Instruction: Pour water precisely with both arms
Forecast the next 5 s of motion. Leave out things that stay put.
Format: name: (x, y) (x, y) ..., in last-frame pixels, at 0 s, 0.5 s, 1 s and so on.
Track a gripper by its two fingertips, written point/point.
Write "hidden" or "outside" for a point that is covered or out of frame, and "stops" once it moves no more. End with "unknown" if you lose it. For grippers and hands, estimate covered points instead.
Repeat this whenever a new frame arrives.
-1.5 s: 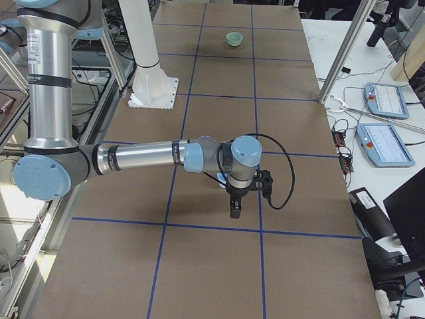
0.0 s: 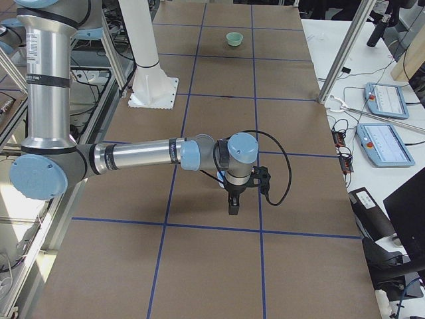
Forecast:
light green bowl: (234, 39) (234, 39) (234, 39) (234, 39) (234, 39) (237, 41) (241, 43) (237, 56) (233, 72) (228, 88) (226, 92)
robot's left gripper: outside/(240, 3) (242, 4)/(240, 9) (239, 19)/(237, 25) (238, 29)/(237, 34) (237, 33)/(236, 38) (236, 38)/(236, 38) (242, 41)/(242, 41) (235, 59)/(235, 59) (229, 79)/(229, 79) (227, 86)/(227, 86) (225, 88)/(225, 88)

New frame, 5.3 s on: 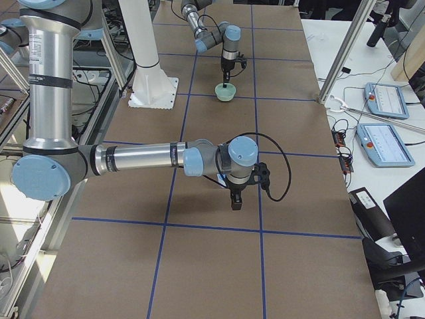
robot's left gripper: (225, 88)/(225, 88) (225, 88)/(225, 88) (226, 84)/(227, 89) (228, 73)/(229, 79) (229, 69)/(230, 74) (233, 67)/(234, 73) stops
robot's right gripper: (232, 184)/(234, 206) (232, 184)/(234, 205) (232, 183)/(235, 204) (229, 181)/(235, 202) (220, 177)/(230, 195) (217, 173)/(229, 189) (218, 167)/(230, 182) (214, 173)/(226, 187) stops

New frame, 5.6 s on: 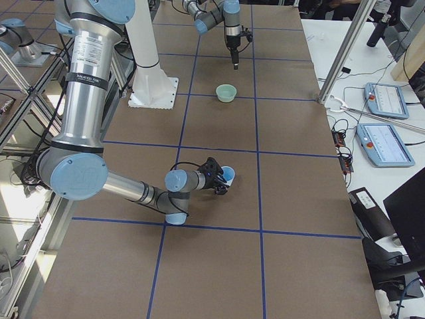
light blue cup: (226, 177) (226, 177) (226, 177) (226, 177) (229, 170) (232, 163) (236, 153) (236, 131) (228, 109) (221, 100) (218, 95)
robot's left gripper: (235, 65)/(236, 71) (235, 65)/(237, 71) (235, 64)/(237, 70) (235, 64)/(237, 70) (236, 64)/(238, 70) (236, 63)/(239, 69) (240, 60)/(242, 65) (250, 50)/(250, 57) (258, 40)/(258, 47) (261, 36)/(261, 44) (260, 36)/(260, 43)
robot's right gripper: (218, 173)/(228, 187) (221, 173)/(231, 187) (223, 173)/(232, 187) (223, 171)/(232, 185) (223, 171)/(232, 183) (227, 167)/(234, 177) (235, 148)/(243, 158) (238, 130)/(246, 139) (227, 108)/(234, 115) (218, 96)/(225, 102) (214, 90)/(221, 95)

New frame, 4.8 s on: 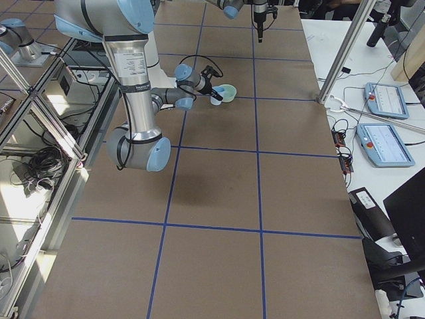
light blue cup: (217, 96) (218, 94) (219, 91) (220, 90) (221, 88) (221, 88) (222, 87) stops
robot's right gripper: (215, 94)/(222, 99) (214, 90)/(221, 95) (217, 90)/(224, 94) (218, 89)/(225, 93) (219, 89)/(226, 92) (219, 89)/(226, 91) (220, 88)/(228, 90) (221, 88)/(230, 89) (222, 87)/(231, 88) stops

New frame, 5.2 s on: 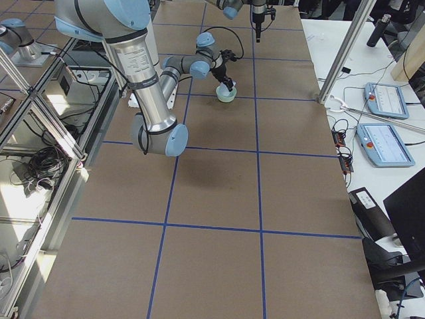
light blue cup: (225, 88) (228, 112) (231, 135) (230, 155) (228, 174) (230, 174) (234, 170) (235, 169) (235, 170) (231, 172) (230, 173)
robot's right gripper: (224, 86)/(231, 92) (230, 102)/(236, 109) (230, 129)/(237, 139) (225, 158)/(232, 170) (223, 172)/(230, 183) (229, 169)/(237, 180) (233, 165)/(241, 175) (232, 165)/(240, 175) (231, 166)/(239, 176) (228, 167)/(238, 179) (221, 172)/(232, 185)

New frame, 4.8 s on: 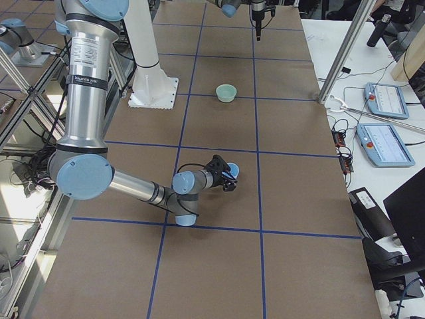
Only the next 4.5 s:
light green bowl: (226, 93) (226, 93) (226, 93) (226, 93) (226, 93) (226, 93) (226, 93) (224, 93) (232, 83) (242, 70)
robot's left gripper: (259, 34)/(259, 42) (259, 34)/(259, 41) (259, 34)/(259, 42) (252, 42)/(253, 49) (234, 62)/(235, 69) (228, 76)/(228, 84) (228, 82)/(228, 89) (225, 86)/(225, 88) (227, 83)/(227, 83) (242, 64)/(242, 64)
robot's right gripper: (225, 168)/(236, 182) (214, 175)/(226, 190) (201, 185)/(213, 200) (214, 195)/(223, 213) (239, 199)/(247, 220) (257, 198)/(265, 219) (263, 196)/(272, 217) (262, 194)/(271, 216) (264, 192)/(273, 214) (269, 189)/(277, 211)

